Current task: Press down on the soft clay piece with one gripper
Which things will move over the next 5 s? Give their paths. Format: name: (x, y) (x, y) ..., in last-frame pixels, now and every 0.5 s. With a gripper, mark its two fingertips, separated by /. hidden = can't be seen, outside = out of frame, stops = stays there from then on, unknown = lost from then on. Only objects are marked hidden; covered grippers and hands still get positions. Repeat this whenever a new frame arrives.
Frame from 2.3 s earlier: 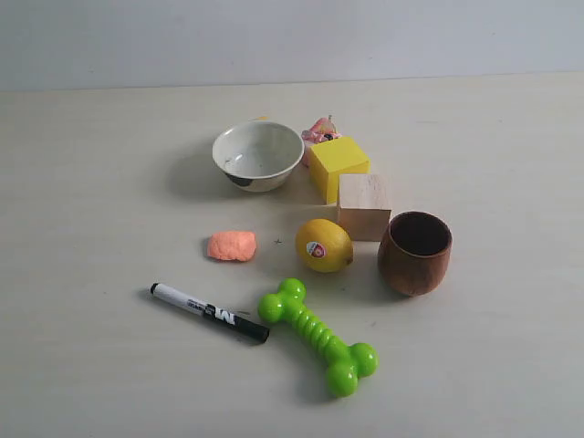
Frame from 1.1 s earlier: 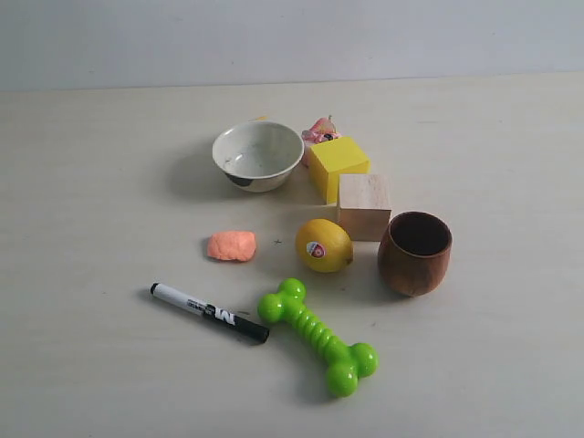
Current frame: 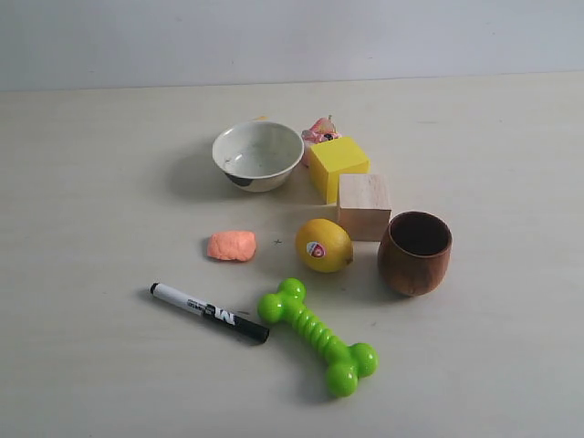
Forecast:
robot's left gripper: outside outside (168, 112)/(168, 113) (205, 167)/(206, 167) (218, 225)/(219, 226) (237, 236)/(238, 237) (234, 240)/(234, 241) (235, 240)/(236, 240) (236, 245)/(236, 245) (234, 255)/(235, 255) (234, 262)/(235, 263)

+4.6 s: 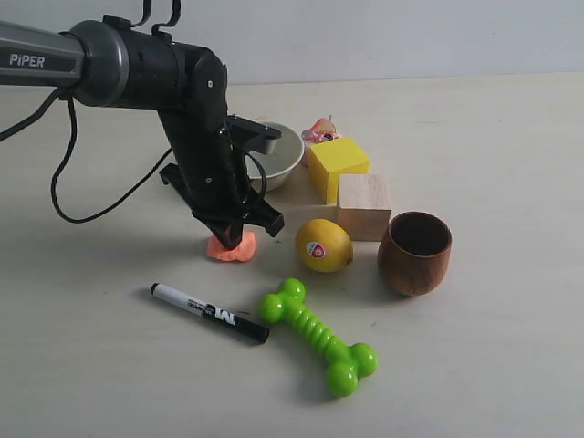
salmon pink clay piece: (232, 246) (232, 246) (232, 246) (232, 246) (232, 246) (232, 246) (231, 233) (230, 225) (227, 237) (223, 244) (220, 243)
robot's left gripper: (234, 258)/(234, 259) (234, 263)/(234, 264) (234, 266)/(234, 266) (234, 267)/(234, 267) (234, 266)/(235, 267) (235, 259)/(236, 260) (236, 247)/(236, 247) (235, 225)/(235, 225) (231, 244)/(232, 244) (226, 244)/(233, 248) (218, 236)/(242, 248)

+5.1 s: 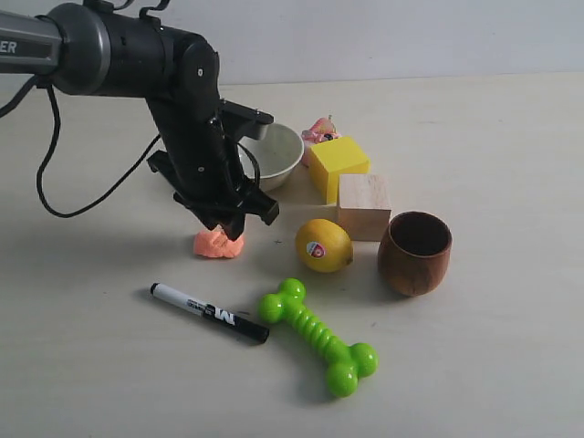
robot's left gripper: (218, 229)/(242, 241) (225, 220)/(226, 220) (196, 134)/(197, 135) (80, 67)/(81, 67) outside outside outside outside stops

